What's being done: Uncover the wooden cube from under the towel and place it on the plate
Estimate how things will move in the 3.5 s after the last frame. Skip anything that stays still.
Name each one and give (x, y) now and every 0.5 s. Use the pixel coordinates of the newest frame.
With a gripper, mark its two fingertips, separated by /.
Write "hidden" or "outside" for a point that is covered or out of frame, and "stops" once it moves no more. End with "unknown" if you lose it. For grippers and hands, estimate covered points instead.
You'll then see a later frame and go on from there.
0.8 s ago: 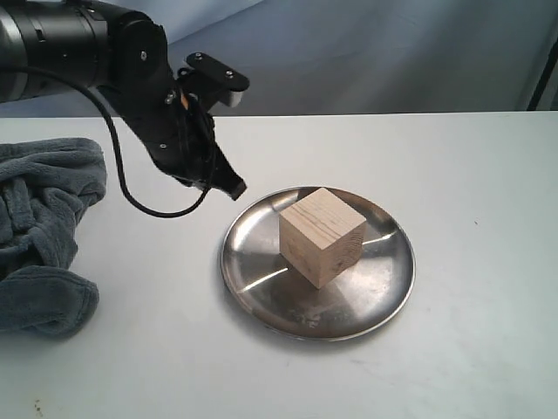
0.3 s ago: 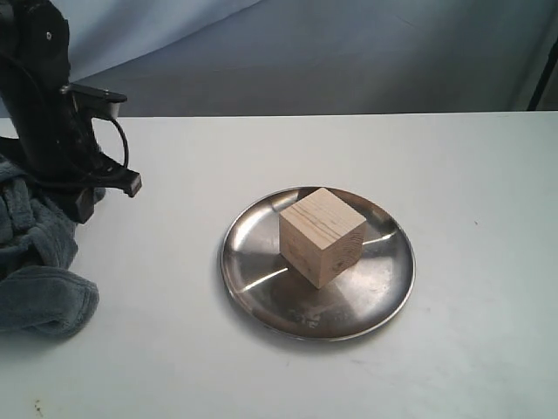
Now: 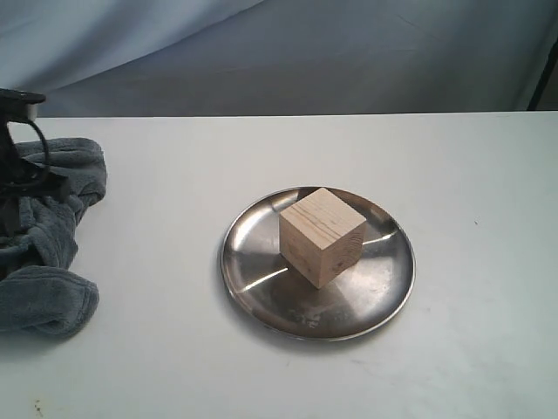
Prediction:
robot's left gripper: (12, 230)/(15, 230) outside outside outside outside outside outside outside

